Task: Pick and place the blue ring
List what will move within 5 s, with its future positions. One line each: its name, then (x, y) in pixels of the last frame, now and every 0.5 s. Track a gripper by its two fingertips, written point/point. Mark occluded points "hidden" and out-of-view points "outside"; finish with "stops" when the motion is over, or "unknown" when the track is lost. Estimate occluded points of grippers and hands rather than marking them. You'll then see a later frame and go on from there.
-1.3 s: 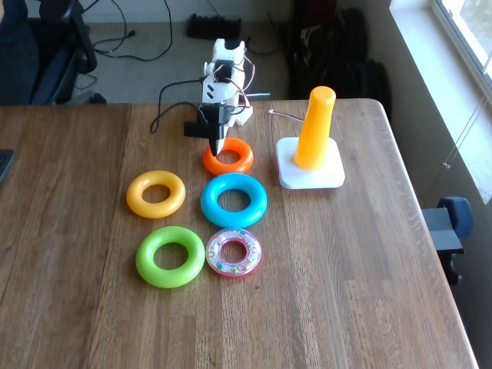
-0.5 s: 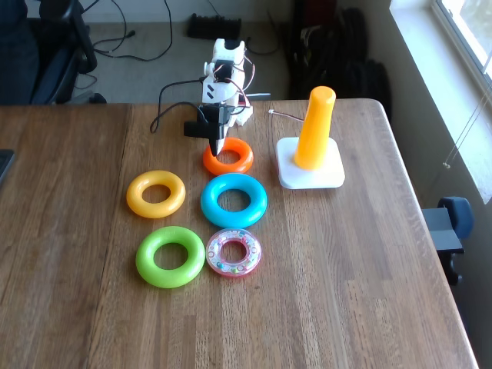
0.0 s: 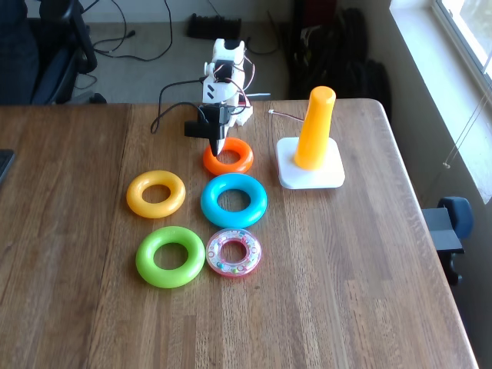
robot gripper: (215, 156)/(218, 154) (219, 149)/(221, 148) (223, 141)/(224, 141) (227, 134)/(228, 135) (226, 138)/(229, 139) (226, 142)/(230, 142) (225, 174)/(231, 170) (226, 195)/(234, 182) (221, 192)/(235, 175) (221, 193)/(236, 175) (222, 199)/(237, 181)

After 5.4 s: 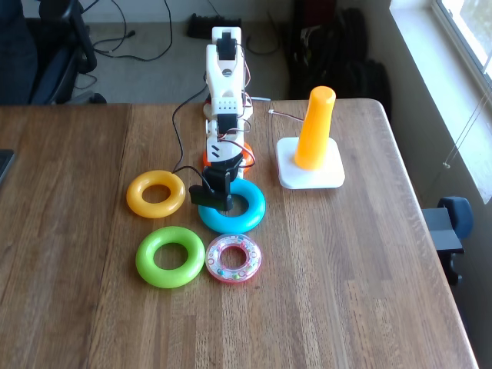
blue ring: (231, 206) (226, 209) (220, 212) (205, 204) (197, 165) (229, 121) (274, 92) (298, 73) (304, 80) (309, 94) (315, 97)
clear pink patterned ring: (233, 258) (233, 263) (233, 269) stops
green ring: (171, 257) (170, 257) (169, 258) (165, 261) stops
robot gripper: (223, 206)/(238, 186) (225, 208)/(236, 189) (227, 211)/(234, 192) (215, 200)/(224, 187) (207, 160)/(219, 153) (233, 116)/(240, 115) (271, 88)/(269, 90) (290, 70)/(285, 75) (296, 80)/(288, 82) (302, 95)/(291, 94) (306, 99)/(295, 99)

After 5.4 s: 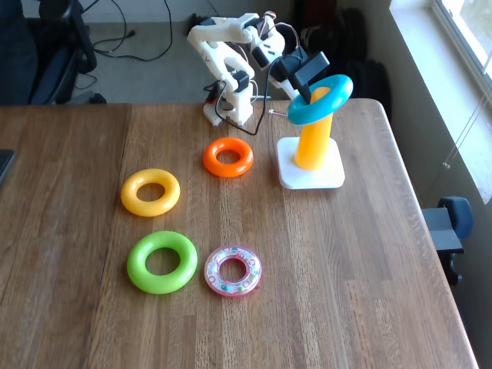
blue ring: (320, 100) (319, 101) (318, 103) (319, 105) (319, 113) (317, 128) (312, 147) (311, 155) stops
robot gripper: (309, 103)/(298, 102) (307, 108)/(294, 106) (305, 113)/(290, 111) (303, 113)/(289, 111) (302, 108)/(290, 108) (298, 104)/(287, 108) (284, 109)/(277, 113) (260, 110)/(257, 115) (231, 111)/(232, 114) (225, 125)/(228, 126) (225, 145)/(228, 143)

